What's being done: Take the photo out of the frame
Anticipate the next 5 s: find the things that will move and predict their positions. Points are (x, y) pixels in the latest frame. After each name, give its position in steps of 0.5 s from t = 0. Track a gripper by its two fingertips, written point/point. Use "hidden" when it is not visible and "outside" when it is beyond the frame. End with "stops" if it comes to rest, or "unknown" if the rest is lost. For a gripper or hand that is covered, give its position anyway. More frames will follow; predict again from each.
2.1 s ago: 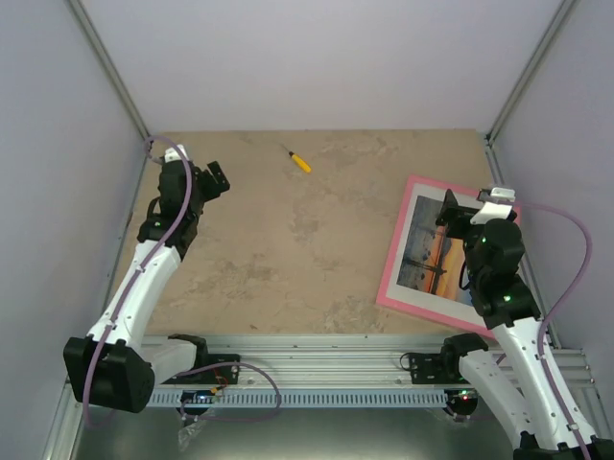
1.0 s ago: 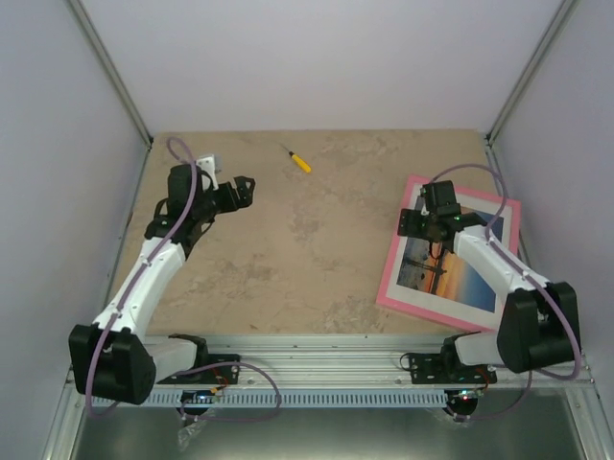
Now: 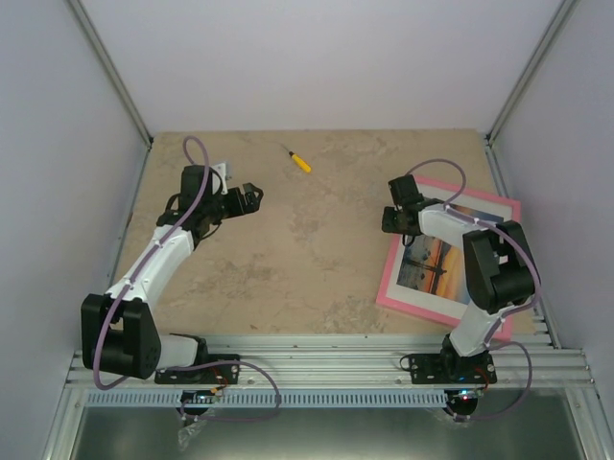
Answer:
pink picture frame with sunset photo: (454, 254) (454, 254) (449, 250) (426, 241) (371, 235) (339, 237) (343, 234) (345, 233) (348, 236) stops
robot's left gripper: (233, 199)/(262, 193) (234, 200)/(263, 193) (236, 200)/(264, 193) (237, 203)/(265, 196) (234, 210)/(263, 199) (225, 229)/(253, 218) (236, 236)/(263, 230) (252, 239)/(272, 236) (263, 248)/(279, 246) (259, 241)/(280, 241) (268, 236)/(282, 236)
robot's right gripper: (388, 223)/(401, 225) (392, 225)/(406, 227) (392, 228)/(398, 229) (369, 239)/(375, 238) (329, 266)/(333, 260) (312, 286)/(314, 280) (323, 283)/(328, 269) (321, 272)/(334, 248) (321, 269)/(338, 245) (318, 273)/(336, 248) (315, 284)/(331, 256)

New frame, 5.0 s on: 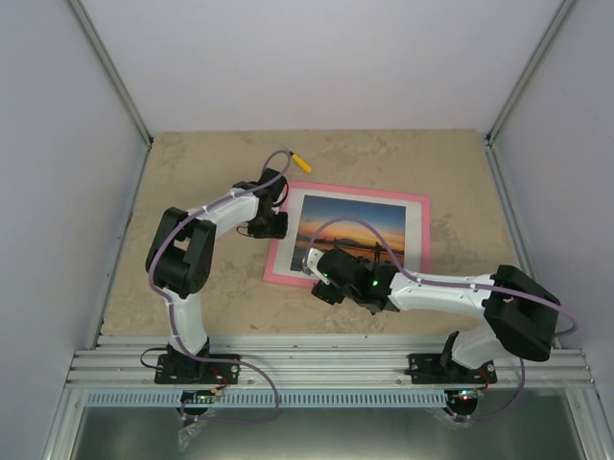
pink picture frame with sunset photo: (352, 238) (347, 236) (343, 234) (342, 232) (340, 225) (337, 213) (342, 160) (372, 176) (364, 198) (353, 216) (348, 225)
robot's left gripper: (269, 236)/(282, 236) (272, 237)/(278, 237) (263, 229)/(270, 229) (262, 228)/(269, 228) (262, 216)/(268, 215) (236, 186)/(251, 177) (223, 175)/(242, 158) (239, 202)/(255, 182) (261, 238)/(275, 216) (273, 259)/(281, 234) (277, 254)/(278, 244)
robot's right gripper: (315, 284)/(330, 257) (316, 291)/(330, 262) (324, 296)/(336, 266) (328, 279)/(336, 260) (333, 262)/(334, 257) (331, 241)/(335, 235) (353, 192)/(362, 187) (386, 185)/(394, 187) (385, 216)/(388, 222) (380, 232)/(381, 239) (377, 235)/(378, 242)

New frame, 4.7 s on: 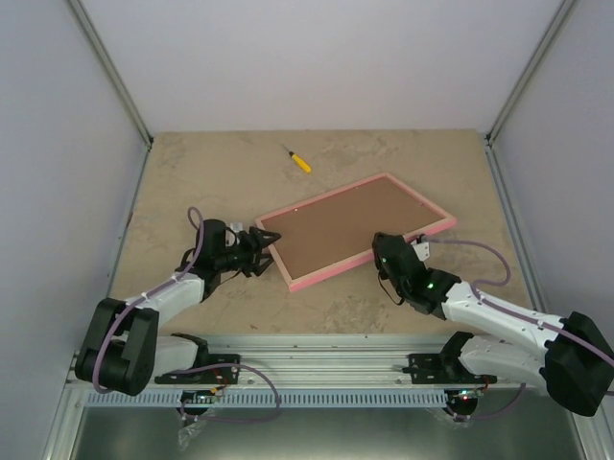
pink picture frame with sunset photo: (348, 225) (348, 225) (348, 225) (341, 223) (336, 226) (330, 229) (330, 233) (332, 238) (342, 242) stops
robot's left gripper: (276, 255)/(280, 236) (277, 252)/(278, 245) (278, 250)/(280, 243) (271, 237)/(274, 231) (266, 245)/(270, 240) (255, 249)/(261, 245) (251, 248)/(265, 239) (256, 246)/(274, 238) (265, 247)/(286, 239) (250, 247)/(273, 240) (246, 234)/(268, 224)
robot's right gripper: (378, 234)/(379, 241) (376, 236)/(379, 252) (389, 233)/(396, 260) (399, 227)/(421, 252) (398, 212)/(425, 225) (393, 218)/(420, 226) (387, 227)/(413, 235) (388, 251)/(414, 259) (399, 249)/(429, 259) (371, 221)/(403, 220) (345, 208)/(375, 201)

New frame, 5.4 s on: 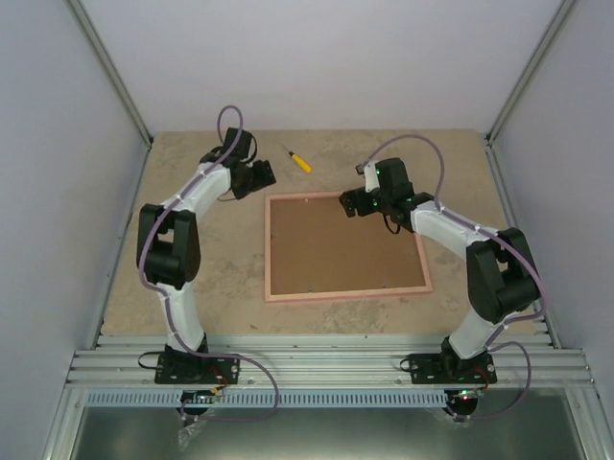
yellow screwdriver: (298, 160) (298, 160) (298, 160) hidden hidden (293, 165) (294, 165) hidden hidden (281, 164) hidden
robot's left gripper: (251, 190)/(273, 179) (269, 160)/(295, 152) (275, 162)/(305, 160) (276, 166)/(305, 167) (258, 177)/(285, 173) (258, 160)/(286, 150) (270, 163)/(298, 157) (269, 172)/(292, 168) (266, 173)/(276, 171) (264, 173)/(282, 171) (268, 167)/(284, 168)
robot's right gripper: (340, 200)/(368, 190) (349, 219)/(378, 209) (352, 225)/(381, 215) (352, 227)/(382, 217) stops

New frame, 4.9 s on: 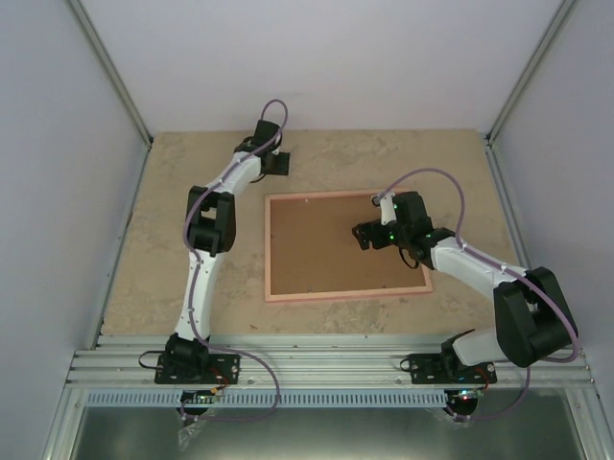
yellow screwdriver: hidden (283, 155) (286, 142) (295, 150) (309, 173) (318, 187) (317, 187) (315, 187) (314, 193) (313, 201) (312, 203)
robot's left gripper: (267, 166)/(285, 167) (275, 170)/(280, 170) (279, 165)/(284, 165) (287, 164)/(291, 163) (307, 189)/(311, 187) (316, 198)/(320, 197) (315, 199)/(319, 198) (312, 200)/(317, 199) (306, 199)/(318, 197) (302, 193)/(314, 186) (313, 186)/(316, 184)
robot's right gripper: (353, 231)/(382, 222) (352, 230)/(381, 222) (350, 225)/(378, 217) (338, 205)/(362, 200) (325, 191)/(341, 190) (317, 187)/(325, 189) (315, 187)/(318, 188) (312, 187)/(315, 188) (314, 191)/(316, 191) (313, 199)/(315, 199) (312, 203)/(314, 203)

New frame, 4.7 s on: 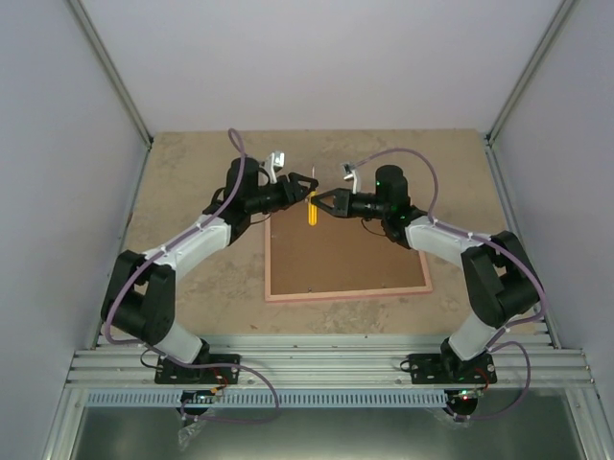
yellow screwdriver: (313, 202) (312, 203) (307, 204) (300, 208) (298, 211) hidden hidden hidden (300, 247) (296, 247) (294, 246)
robot's left gripper: (307, 189)/(317, 183) (312, 185)/(314, 183) (301, 187)/(302, 185) (290, 196)/(292, 193) (289, 201)/(290, 198) (292, 205)/(294, 201) (290, 209)/(293, 201) (257, 214)/(271, 197) (250, 229)/(272, 218) (258, 225)/(272, 220) (262, 227)/(270, 224)
robot's right gripper: (312, 200)/(314, 200) (312, 201)/(314, 201) (308, 204)/(316, 199) (300, 217)/(315, 196) (296, 229)/(307, 210) (299, 222)/(305, 211) (301, 220)/(305, 214) (306, 234)/(310, 229) (301, 250)/(305, 245) (296, 249)/(300, 244) (295, 252)/(298, 248)

